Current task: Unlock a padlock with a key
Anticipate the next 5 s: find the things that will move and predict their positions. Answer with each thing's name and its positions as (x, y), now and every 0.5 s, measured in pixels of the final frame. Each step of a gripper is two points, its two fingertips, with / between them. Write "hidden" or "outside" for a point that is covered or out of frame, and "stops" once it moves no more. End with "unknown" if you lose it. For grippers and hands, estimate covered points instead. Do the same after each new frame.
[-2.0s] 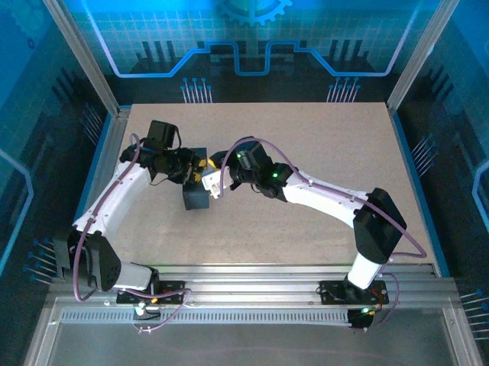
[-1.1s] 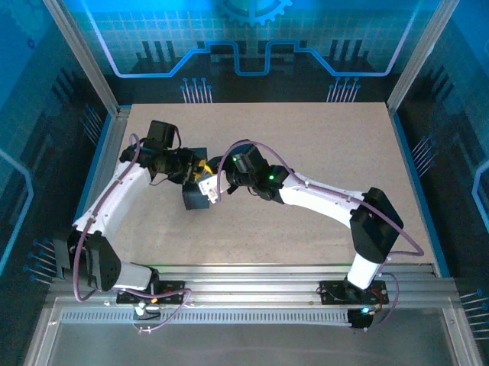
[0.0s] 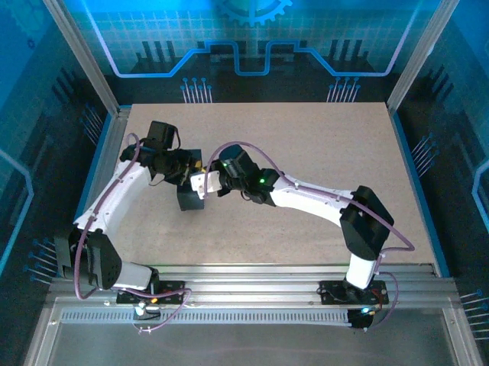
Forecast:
dark blue painted tin box: (190, 180) (195, 179) (199, 173) (205, 172) (214, 177) (216, 183) (216, 181) (214, 179) stops
small blue padlock: (194, 171) (195, 169) (197, 162) (202, 162) (207, 169) (209, 174) (208, 173) (207, 172) (209, 172) (212, 172) (213, 171)
bunch of silver keys: hidden (198, 176) (201, 170) (205, 168) (211, 172) (213, 176) (212, 175) (211, 175) (215, 177) (220, 179) (223, 179)
robot's left gripper: (195, 172)/(197, 164) (195, 171)/(197, 163) (198, 161)/(199, 154) (203, 161)/(204, 153) (206, 171)/(209, 163) (211, 174)/(213, 167) (210, 173)/(212, 166) (207, 171)/(209, 164) (205, 176)/(209, 161) (186, 176)/(192, 160) (182, 167)/(190, 153)
robot's right gripper: (205, 171)/(205, 171) (204, 170)/(204, 169) (202, 167)/(202, 166) (209, 165)/(209, 165) (227, 157)/(232, 156) (211, 173)/(219, 172) (210, 172)/(217, 172) (208, 171)/(215, 170) (221, 168)/(228, 168) (224, 163)/(232, 159) (216, 172)/(223, 166)

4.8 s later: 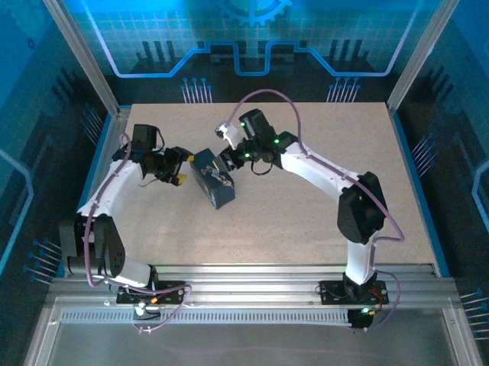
dark blue painted tin box: (212, 178) (212, 176) (212, 173) (213, 173) (215, 173) (214, 171) (212, 166) stops
small blue padlock: (213, 172) (213, 169) (213, 166) (215, 166) (217, 166) (216, 164) (215, 160) (215, 159) (214, 163) stops
bunch of silver keys: (223, 180) (223, 177) (224, 175) (226, 174) (227, 174) (226, 172) (225, 167) (225, 168) (222, 174) stops
robot's left gripper: (183, 173)/(190, 158) (180, 163)/(190, 150) (179, 159)/(190, 148) (184, 159)/(195, 150) (184, 163)/(196, 154) (186, 161)/(196, 154) (187, 160)/(196, 153) (187, 163)/(197, 156) (180, 154)/(191, 147) (178, 157)/(188, 149) (176, 156)/(187, 149)
robot's right gripper: (216, 161)/(223, 155) (219, 174)/(223, 170) (219, 165)/(220, 165) (221, 170)/(222, 170) (219, 165)/(220, 166) (216, 163)/(218, 164) (214, 159)/(215, 160) (214, 161)/(218, 162) (222, 158)/(228, 157) (214, 170)/(222, 161) (210, 170)/(218, 154)

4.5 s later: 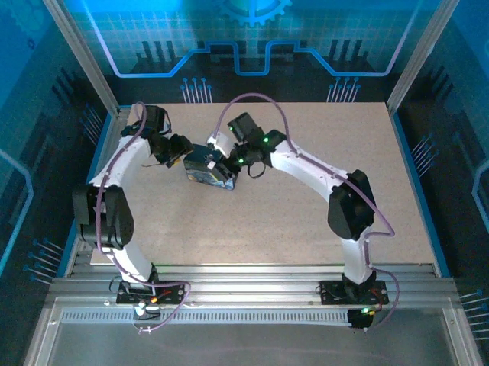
dark blue painted tin box: (211, 167) (210, 167) (210, 167) (209, 168) (213, 172) (214, 174) stops
small blue padlock: (213, 164) (213, 164) (212, 164) (212, 165) (217, 168) (232, 168) (254, 165) (277, 162) (286, 180) stops
bunch of silver keys: (222, 175) (221, 175) (221, 176) (220, 176) (224, 182) (239, 180) (260, 175) (281, 169) (291, 190) stops
robot's left gripper: (178, 157)/(188, 149) (176, 156)/(187, 149) (175, 156)/(186, 149) (175, 158)/(186, 150) (183, 158)/(193, 152) (190, 159)/(201, 153) (178, 149)/(189, 140) (174, 147)/(185, 137) (171, 147)/(182, 137) (168, 161)/(180, 151) (166, 160)/(178, 150)
robot's right gripper: (214, 171)/(221, 162) (209, 170)/(218, 154) (210, 173)/(217, 159) (210, 171)/(213, 162) (211, 172)/(214, 164) (207, 171)/(209, 163) (224, 162)/(227, 156) (276, 163)/(283, 161) (290, 175)/(301, 175) (239, 167)/(256, 154) (221, 176)/(235, 159)

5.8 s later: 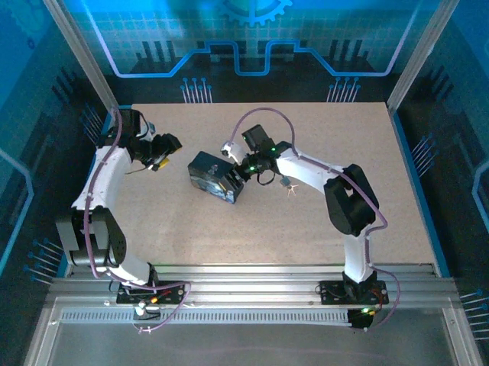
dark blue painted tin box: (216, 178) (224, 176) (238, 172) (242, 169) (244, 168) (246, 169) (248, 170) (240, 171) stops
robot's left gripper: (165, 157)/(178, 147) (175, 159)/(188, 150) (199, 174)/(214, 168) (210, 173)/(224, 167) (212, 170)/(225, 163) (211, 171)/(225, 164) (211, 171)/(225, 165) (198, 164)/(212, 157) (159, 167)/(185, 160) (157, 173)/(183, 173) (157, 171)/(183, 170)
robot's right gripper: (222, 182)/(234, 169) (229, 175)/(242, 172) (248, 171)/(259, 181) (248, 169)/(261, 179) (247, 168)/(265, 173) (251, 176)/(271, 178) (252, 180)/(271, 182) (243, 178)/(261, 182) (298, 167)/(321, 167) (318, 175)/(344, 173) (316, 174)/(341, 171)

